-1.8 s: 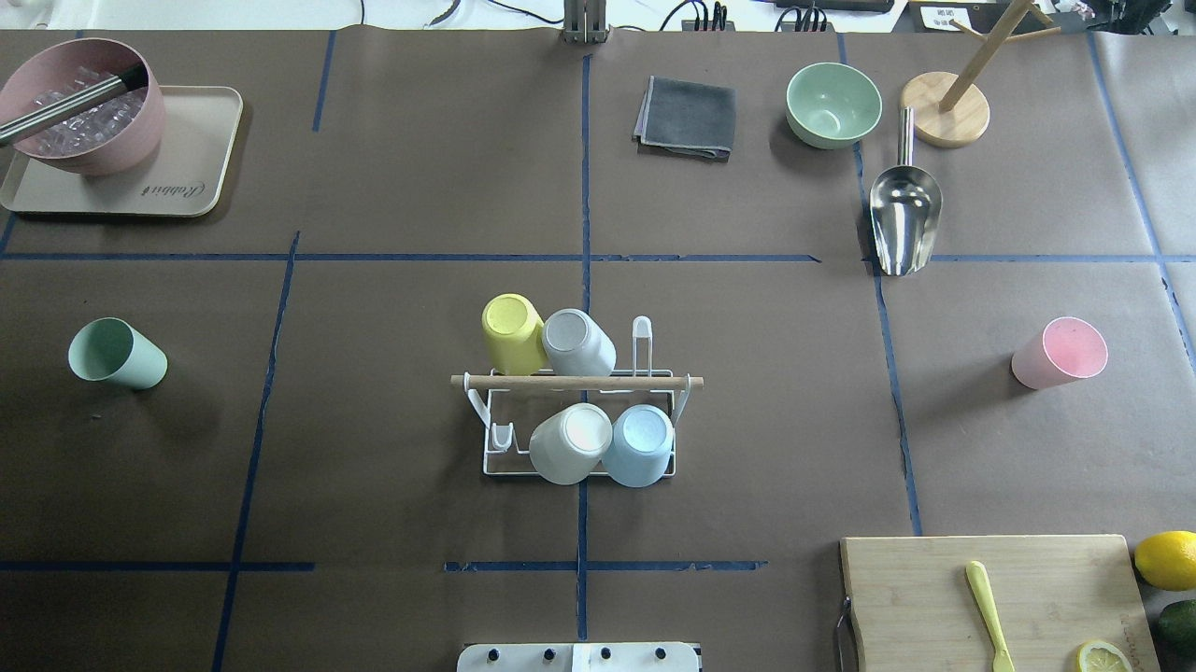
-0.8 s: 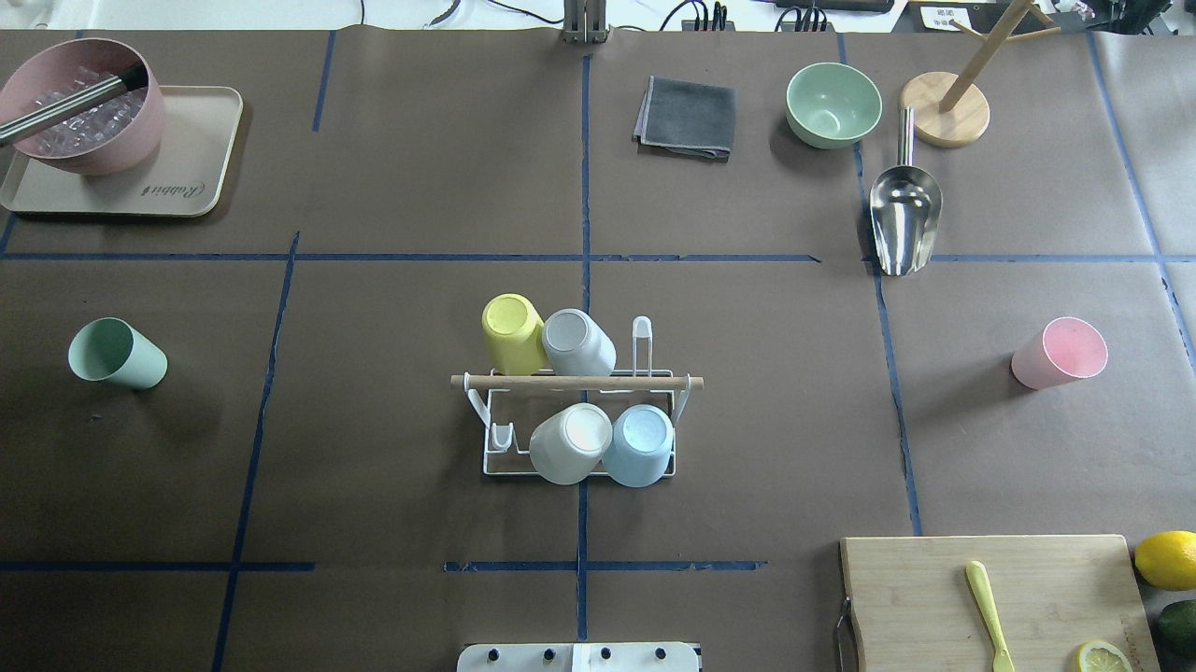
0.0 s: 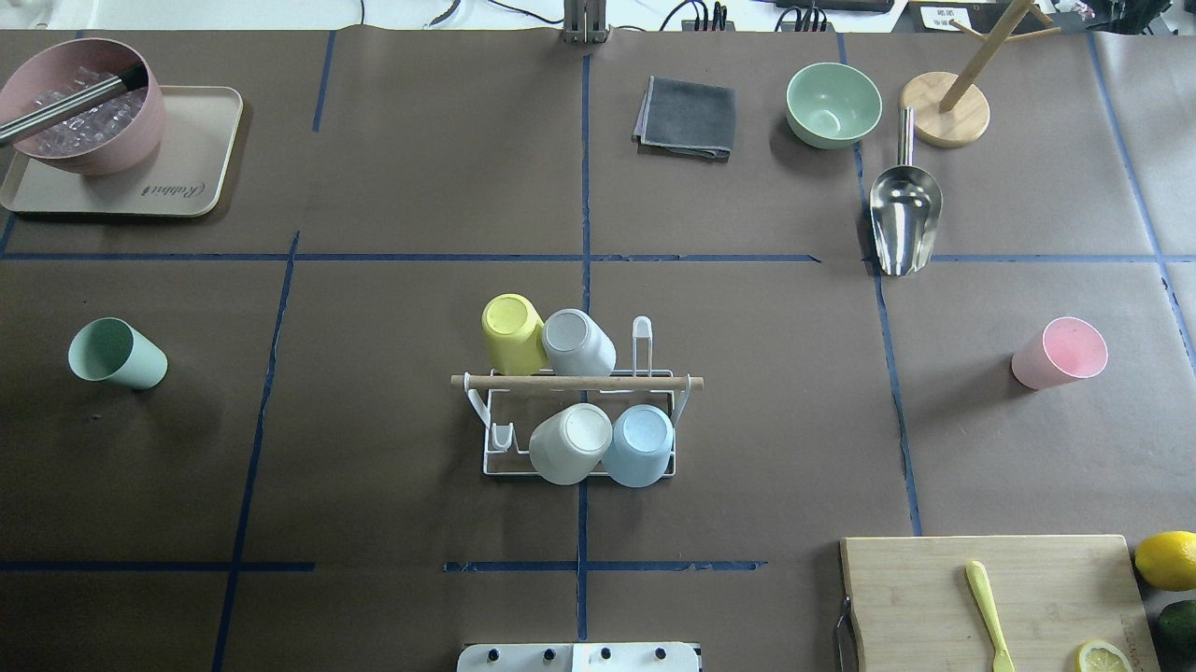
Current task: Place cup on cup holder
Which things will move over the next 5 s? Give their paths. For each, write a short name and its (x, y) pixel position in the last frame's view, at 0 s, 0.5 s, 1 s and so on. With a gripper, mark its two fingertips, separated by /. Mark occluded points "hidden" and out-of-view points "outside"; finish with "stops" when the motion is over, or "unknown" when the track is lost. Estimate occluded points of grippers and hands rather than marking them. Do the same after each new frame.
robot's left gripper: outside outside outside/(37, 239) (25, 258)/(95, 280) (89, 287)/(155, 307) (110, 317)/(172, 335) (96, 334)/(161, 350) (83, 353)/(152, 367) (78, 364)/(148, 378) (75, 370)/(144, 382) (99, 376)/(150, 382)
robot's right gripper: outside outside (1134, 225)/outside (1078, 260)/(1148, 263) (1045, 301)/(1115, 302) (1036, 320)/(1104, 320) (1037, 339)/(1101, 339) (1019, 355)/(1081, 355) (1009, 366)/(1071, 364) (1006, 376)/(1066, 374) (1014, 379)/(1058, 377)

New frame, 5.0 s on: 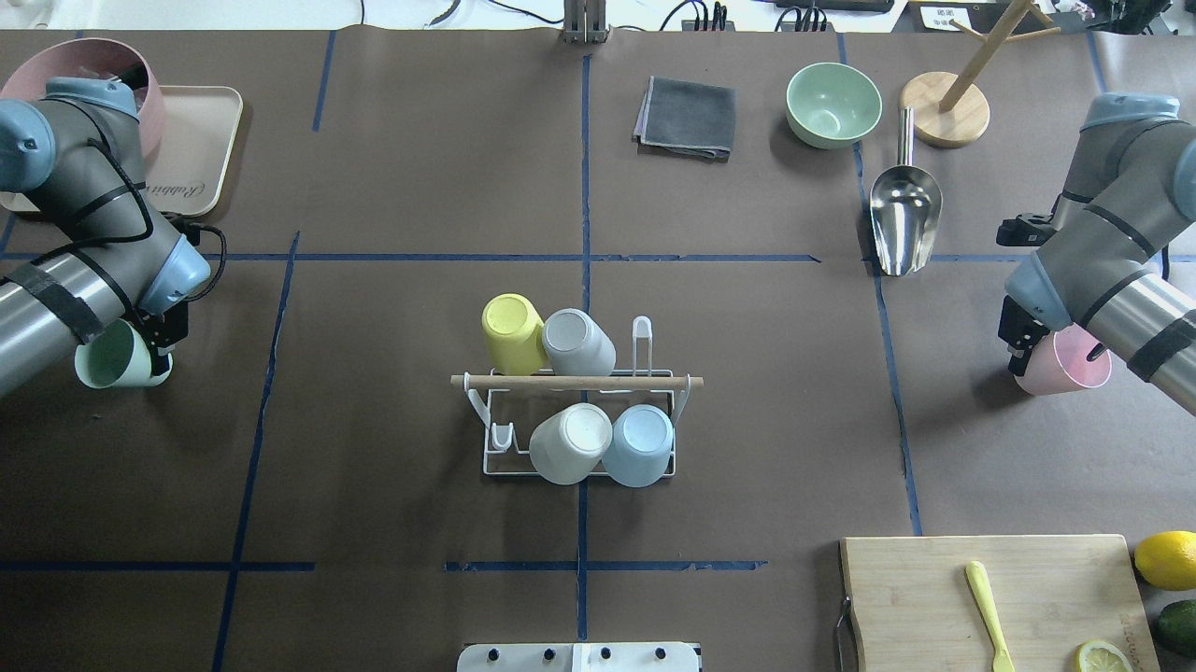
mint green cup: (123, 355) (134, 295) (175, 240) (236, 189) (279, 156) (368, 130) (484, 168) (486, 237) (477, 363) (484, 431) (502, 420)
pink cup: (1063, 358) (1070, 301) (1058, 259) (1035, 226) (1013, 203) (977, 169) (942, 155) (879, 177) (790, 172) (708, 164) (653, 198)
robot's left gripper: (99, 373)/(150, 379) (105, 303)/(154, 312) (170, 233)/(209, 249) (237, 181)/(263, 209) (301, 135)/(318, 172) (378, 104)/(389, 153) (506, 149)/(521, 205) (512, 234)/(531, 299) (472, 394)/(490, 464) (508, 398)/(529, 463) (516, 390)/(538, 452)
robot's right gripper: (1015, 378)/(1058, 375) (1022, 319)/(1065, 314) (1011, 272)/(1045, 258) (989, 246)/(1007, 221) (967, 220)/(971, 183) (940, 194)/(943, 150) (918, 181)/(924, 134) (827, 203)/(838, 156) (739, 201)/(752, 153) (676, 171)/(694, 119) (615, 223)/(637, 164)

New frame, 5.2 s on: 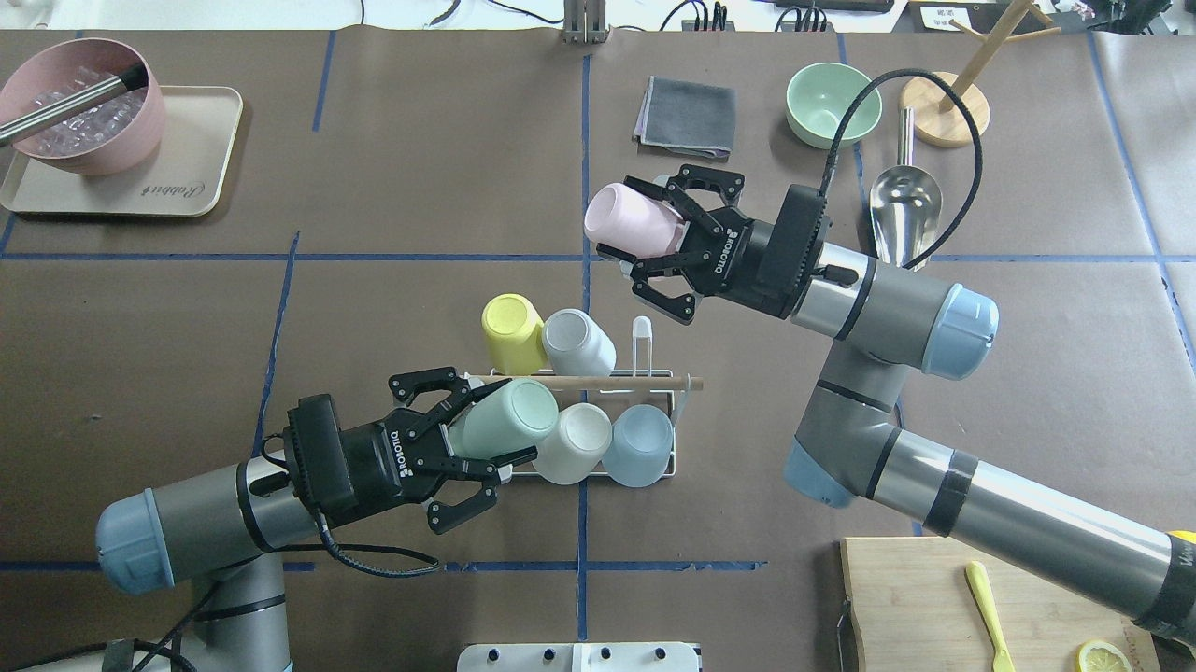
pink cup: (634, 220) (620, 252) (613, 279) (615, 301) (623, 320) (633, 329) (641, 338) stops
robot's left gripper: (517, 391)/(539, 452) (513, 392)/(535, 451) (508, 392)/(530, 452) (492, 383)/(522, 467) (461, 315)/(499, 401) (381, 222)/(432, 310) (299, 204)/(360, 290) (188, 201)/(249, 275) (40, 210)/(112, 268) outside outside
robot's right gripper: (599, 242)/(623, 184) (584, 275)/(608, 218) (574, 301)/(597, 245) (577, 322)/(598, 266) (592, 344)/(611, 288) (599, 359)/(625, 282) (611, 332)/(640, 253) (608, 252)/(640, 178) (649, 208)/(682, 142) (717, 198)/(755, 140) (765, 224)/(806, 175)

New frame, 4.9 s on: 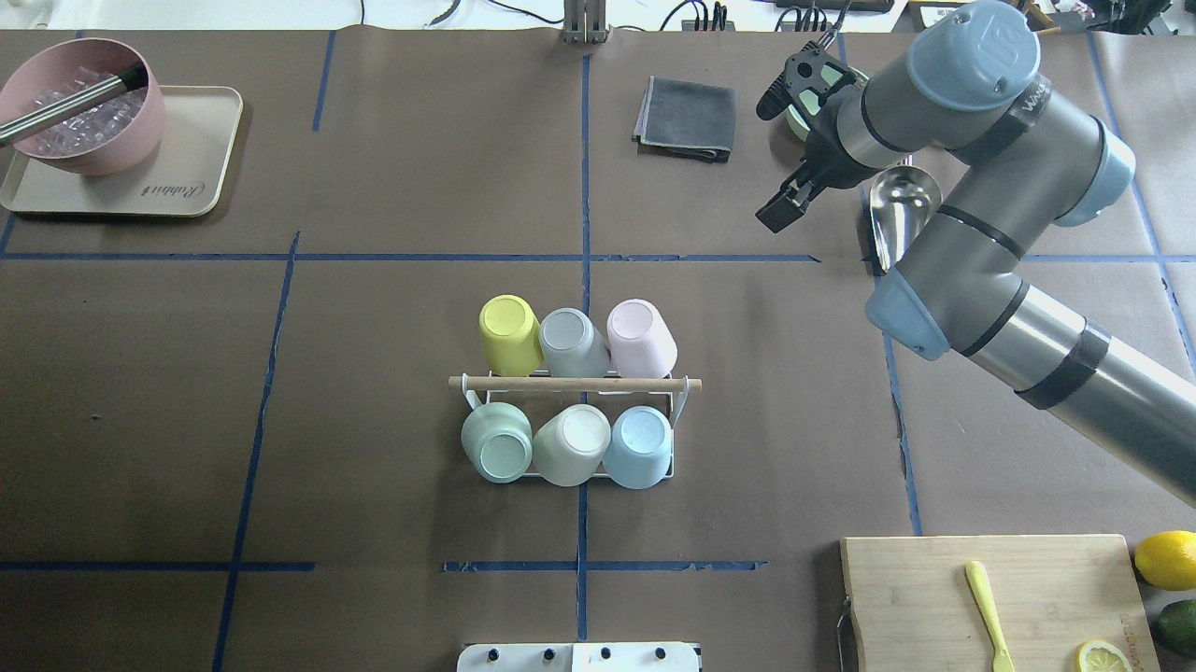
robot's right gripper: (759, 219)/(799, 168) (815, 219)/(858, 174) (915, 194)/(968, 159) (1068, 159)/(1135, 143) outside outside outside stops

